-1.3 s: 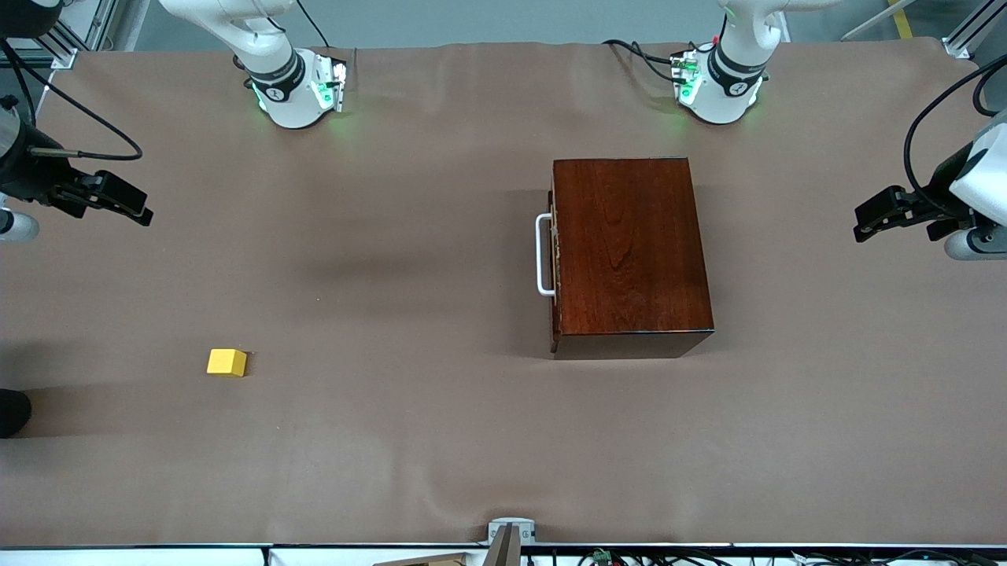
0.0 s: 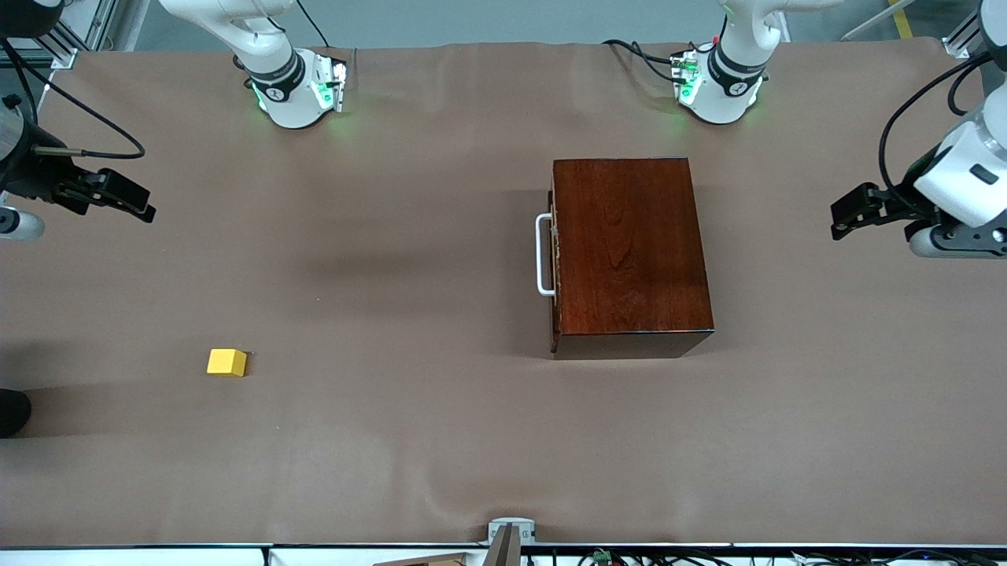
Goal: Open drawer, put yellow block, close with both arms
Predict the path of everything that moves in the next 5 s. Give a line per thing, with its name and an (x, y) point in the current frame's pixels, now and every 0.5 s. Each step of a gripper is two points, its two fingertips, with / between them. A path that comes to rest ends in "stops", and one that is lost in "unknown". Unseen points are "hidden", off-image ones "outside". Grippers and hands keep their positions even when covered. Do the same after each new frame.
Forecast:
wooden drawer with white handle: (617, 256) (617, 256) (617, 256) (617, 256) (617, 256) (617, 256) (617, 256) (617, 256) (615, 256) (608, 256) (587, 256)
robot's left gripper: (838, 234)/(907, 236) (760, 222)/(828, 234) (601, 203)/(661, 217) (479, 204)/(533, 209) (473, 228)/(520, 228) (489, 244)/(532, 244) (499, 245)/(541, 248) (502, 246)/(543, 249) (497, 254)/(539, 256) (488, 259)/(531, 260) (464, 256)/(507, 259)
robot's right gripper: (90, 209)/(150, 216) (98, 208)/(158, 216) (123, 236)/(180, 244) (139, 265)/(190, 276) (127, 273)/(177, 286) (127, 275)/(177, 288) (128, 275)/(177, 288) (127, 275)/(176, 288) (127, 275)/(176, 288) (125, 284)/(172, 298) (127, 300)/(173, 314)

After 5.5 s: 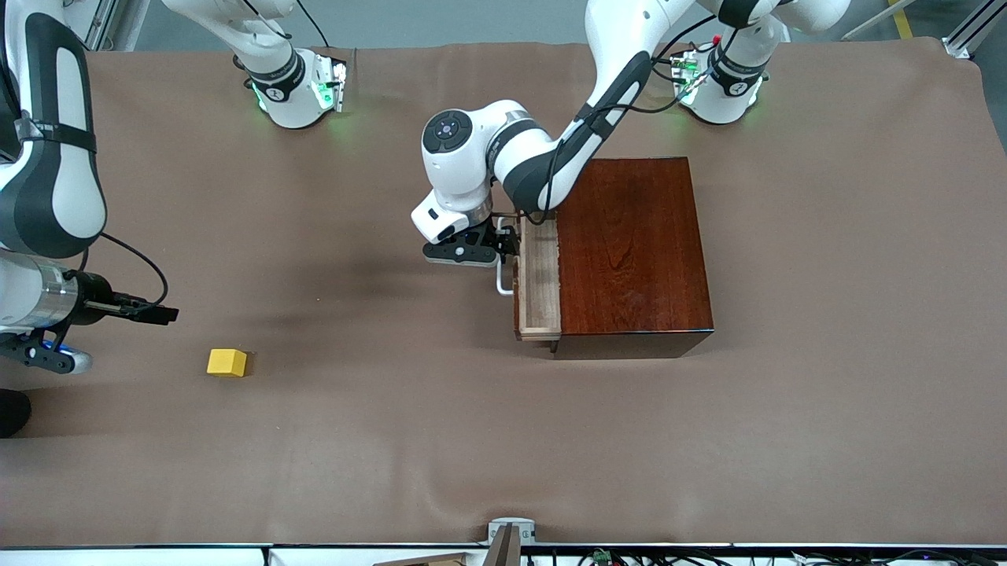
yellow block: (227, 362) (227, 362) (227, 362) (227, 362) (227, 362) (227, 362) (227, 362) (227, 362) (227, 363) (218, 368) (206, 374)
wooden drawer with white handle: (581, 256) (562, 256) (551, 257) (546, 258) (536, 257) stops
robot's left gripper: (458, 256)/(501, 259) (439, 255)/(482, 260) (425, 255)/(469, 261) (421, 257)/(465, 263) (409, 248)/(453, 256) (405, 249)/(451, 257) (479, 246)/(536, 243) (697, 222)/(766, 216) (853, 224)/(923, 223) stops
robot's right gripper: (127, 300)/(173, 314) (127, 300)/(173, 314) (127, 300)/(173, 314) (129, 300)/(175, 314) (140, 303)/(185, 317) (164, 324)/(207, 337) (184, 350)/(225, 359) (195, 363)/(235, 370) (208, 359)/(245, 364) (210, 364)/(234, 363) (188, 377)/(213, 370)

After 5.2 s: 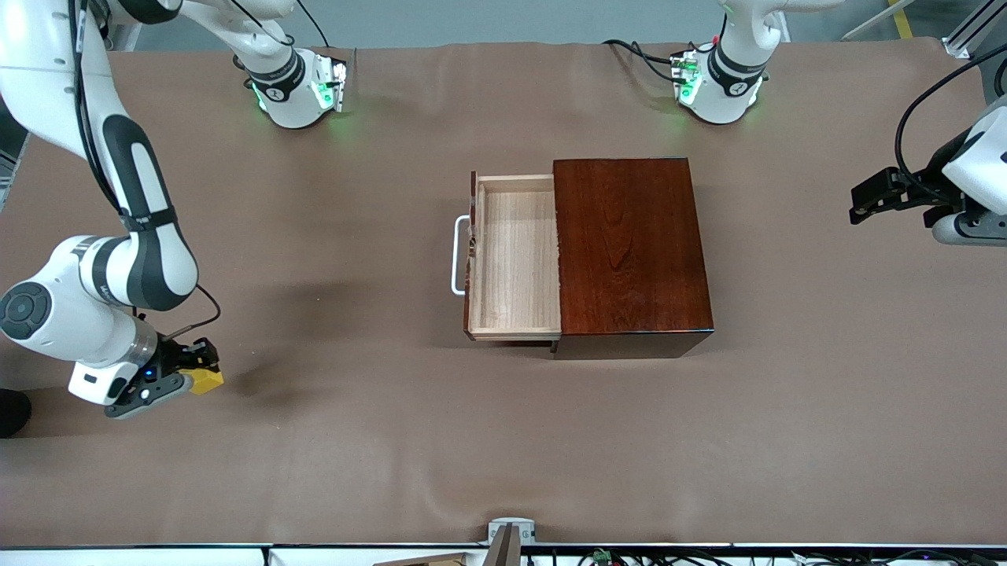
yellow block: (203, 377) (271, 369) (441, 307) (464, 291) (487, 275) (510, 259) stops
robot's left gripper: (856, 218)/(925, 221) (857, 219)/(926, 221) (856, 220)/(925, 222) (854, 225)/(923, 227) (854, 225)/(923, 228) (854, 226)/(923, 229) (835, 228)/(903, 233) (760, 225)/(826, 240) (638, 176)/(695, 207) (502, 168)/(534, 214) (447, 176)/(453, 223)
robot's right gripper: (187, 380)/(213, 368) (262, 378)/(280, 354) (425, 322)/(429, 293) (504, 268)/(501, 243) (514, 274)/(511, 247) (482, 284)/(489, 239) (332, 322)/(369, 279) (222, 281)/(281, 260) (142, 243)/(206, 240) (97, 204)/(160, 206) (87, 201)/(149, 204)

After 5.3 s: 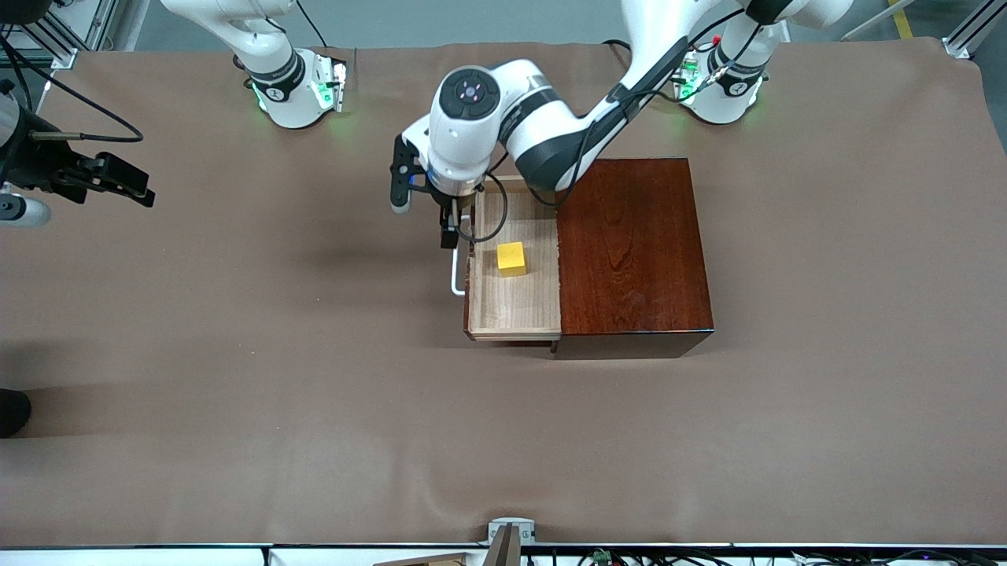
yellow block: (510, 259) (510, 259) (510, 259) (524, 259) (541, 259) hidden hidden hidden hidden hidden hidden
wooden drawer with white handle: (533, 256) (533, 256) (533, 256) (549, 257) (585, 257) (615, 256) stops
robot's left gripper: (447, 197)/(446, 241) (453, 219)/(451, 260) (462, 232)/(460, 273) (473, 232)/(471, 273) (513, 233)/(512, 275) (547, 233)/(547, 275) (550, 233)/(550, 275) (538, 236)/(545, 276) (516, 210)/(559, 237) (649, 219)/(717, 224) (788, 242)/(854, 231)

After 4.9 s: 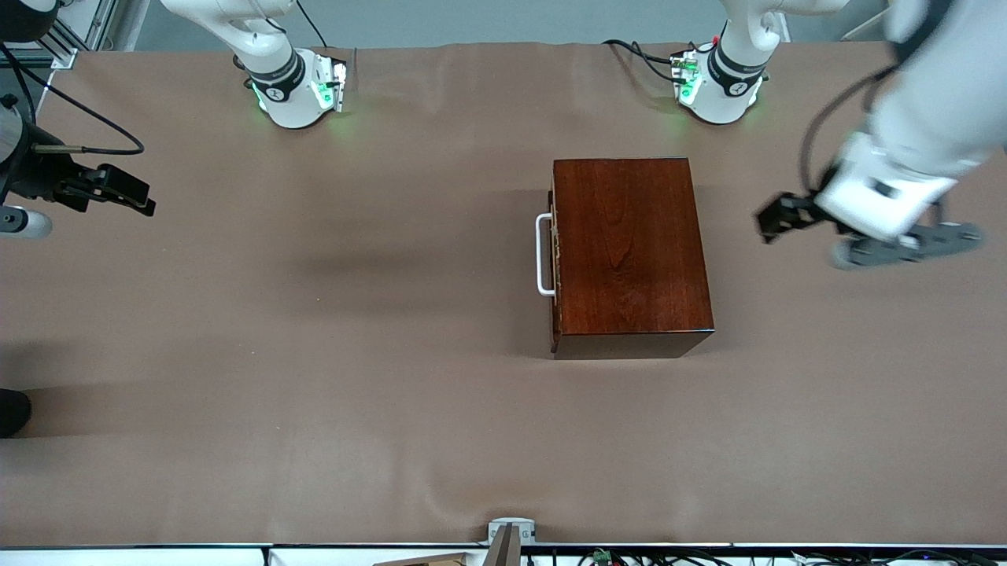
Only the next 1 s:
robot's left gripper: (766, 237)/(834, 228) (845, 242)/(912, 235) (864, 235)/(932, 232)

